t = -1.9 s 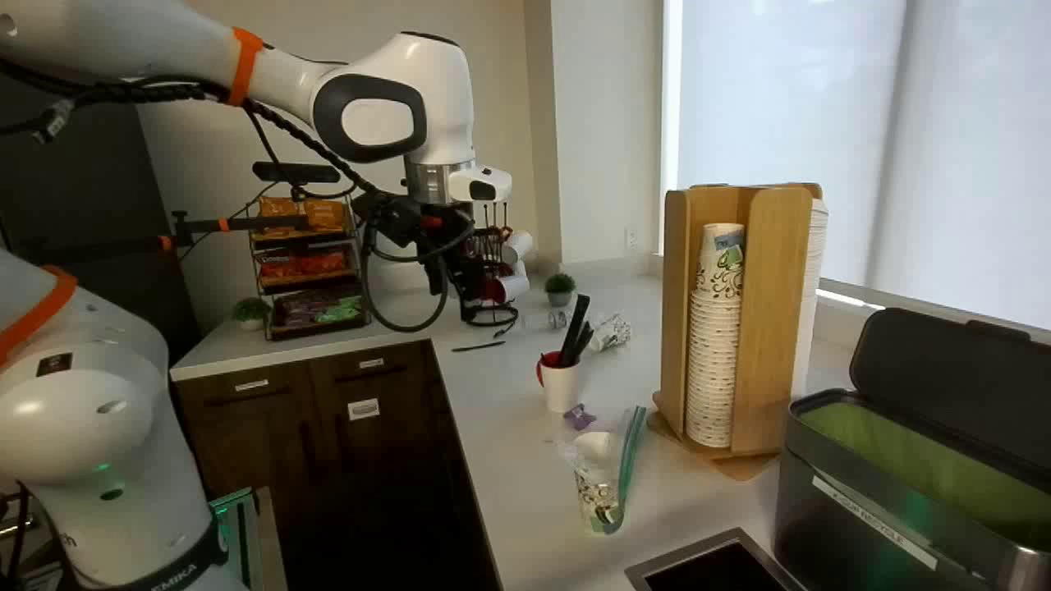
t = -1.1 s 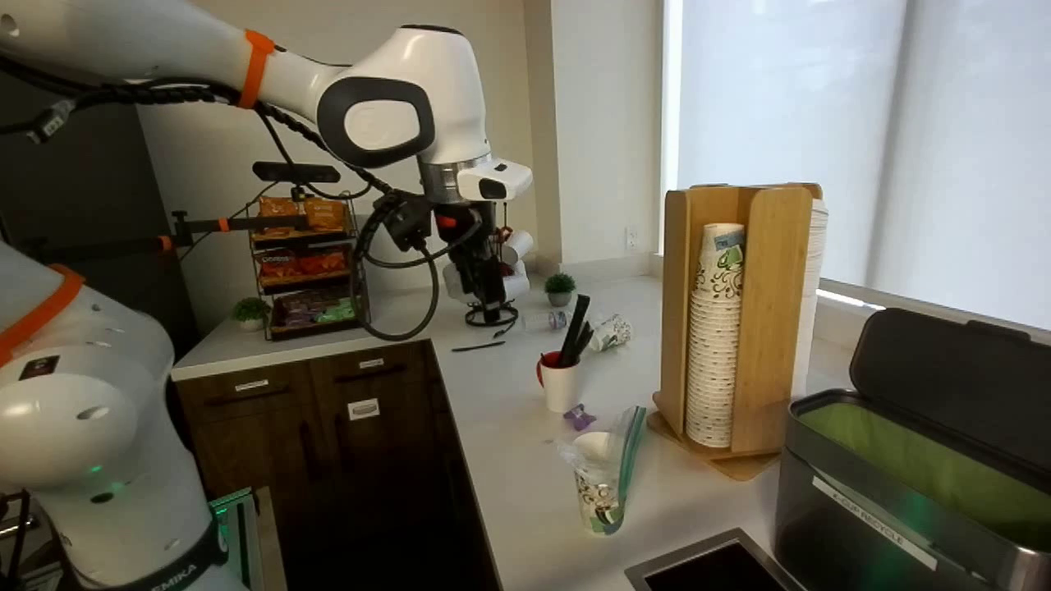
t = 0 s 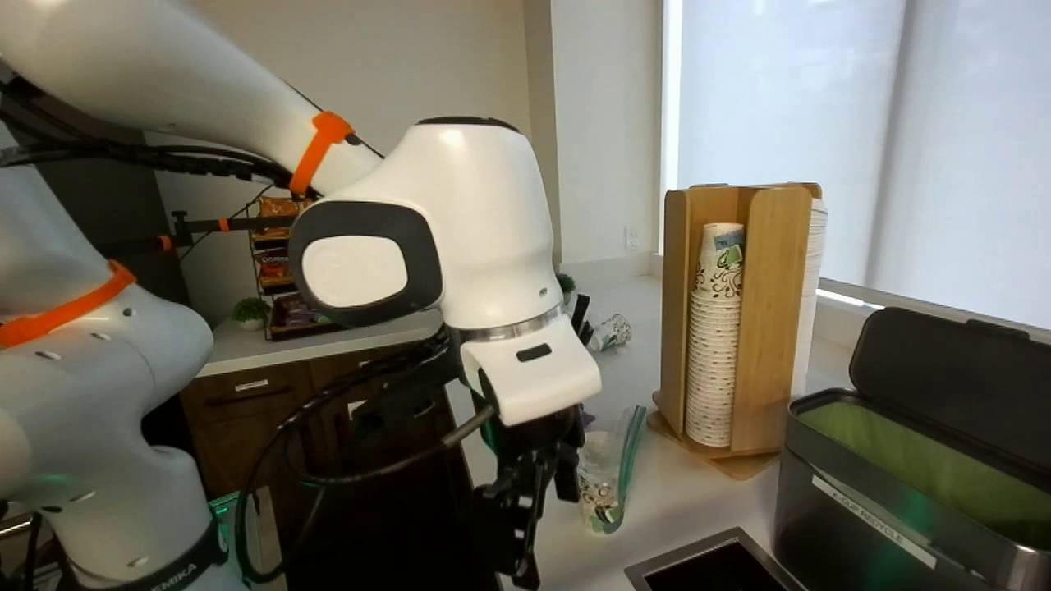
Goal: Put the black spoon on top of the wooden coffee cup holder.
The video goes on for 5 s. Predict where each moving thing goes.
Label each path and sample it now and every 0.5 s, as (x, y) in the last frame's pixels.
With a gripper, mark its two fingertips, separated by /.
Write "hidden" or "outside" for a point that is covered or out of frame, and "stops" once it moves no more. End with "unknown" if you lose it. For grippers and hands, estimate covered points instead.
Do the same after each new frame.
gripper: (531, 581)/(567, 501) (527, 582)/(567, 504) outside outside outside outside stops

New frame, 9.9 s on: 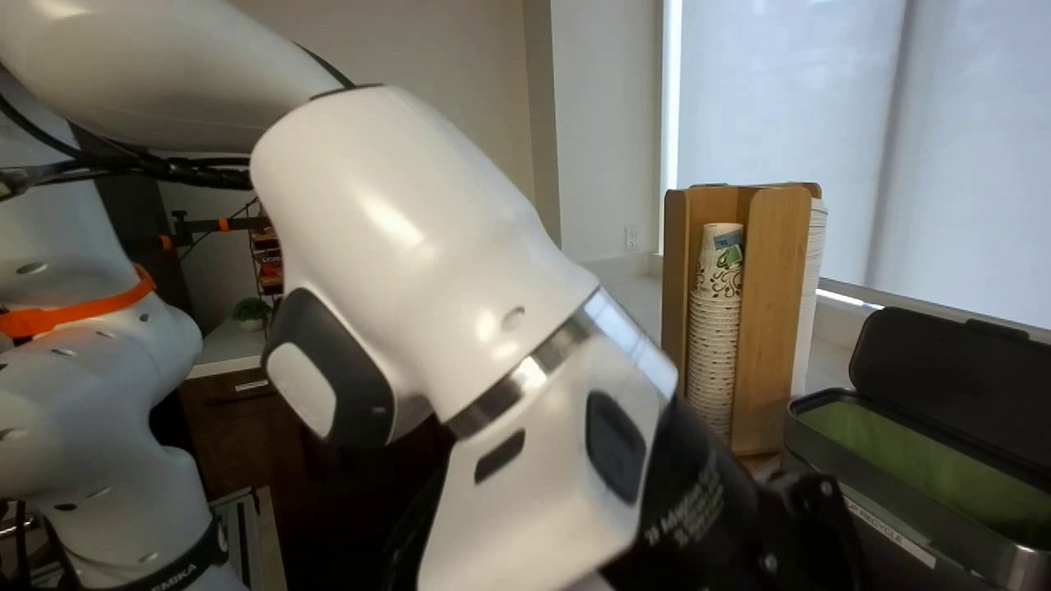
black serving spoon: hidden (903, 356) (803, 230) (729, 140) (718, 121) (691, 34) (703, 18) (715, 62) (734, 72) (753, 76) (767, 93)
gripper: outside (781, 397)/(785, 365) (693, 244)/(689, 224) (642, 204)/(635, 188) (642, 203)/(635, 187) (641, 92)/(631, 80) (671, 60)/(662, 49) (665, 118)/(656, 107) (671, 117)/(664, 104) (697, 103)/(695, 88) (705, 120)/(705, 105)

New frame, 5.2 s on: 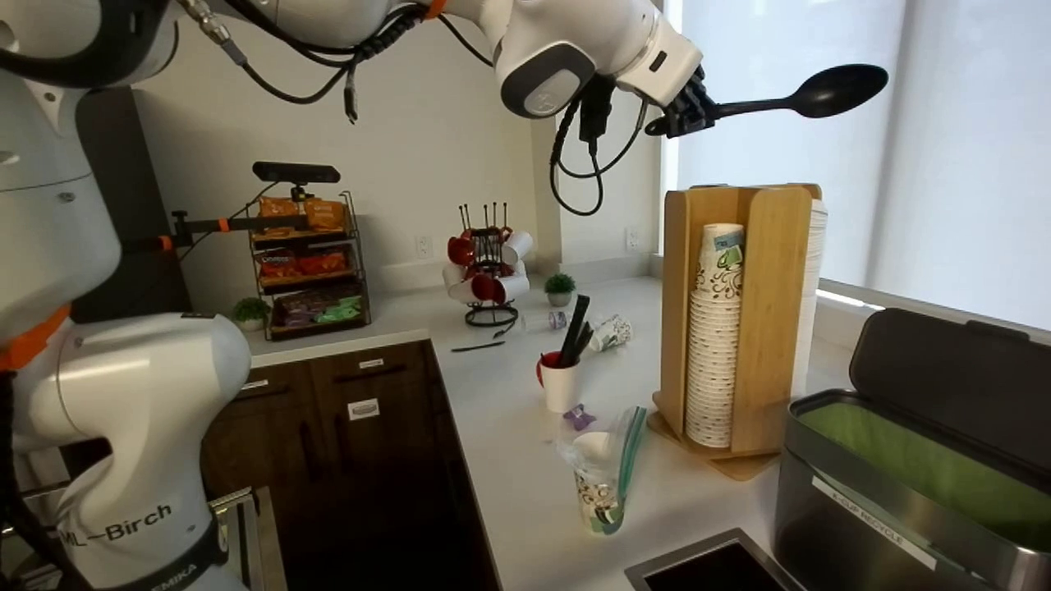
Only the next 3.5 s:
black serving spoon: (772, 102) (758, 146) (758, 156) (760, 158) (765, 159) (771, 161) (779, 173) (782, 187)
gripper: (709, 129)/(710, 114) (696, 170)/(697, 156) (702, 184)/(704, 170) (699, 182)/(701, 168) (708, 186)/(709, 173) (713, 184)/(713, 171) (721, 193)/(723, 170) (715, 186)/(717, 140)

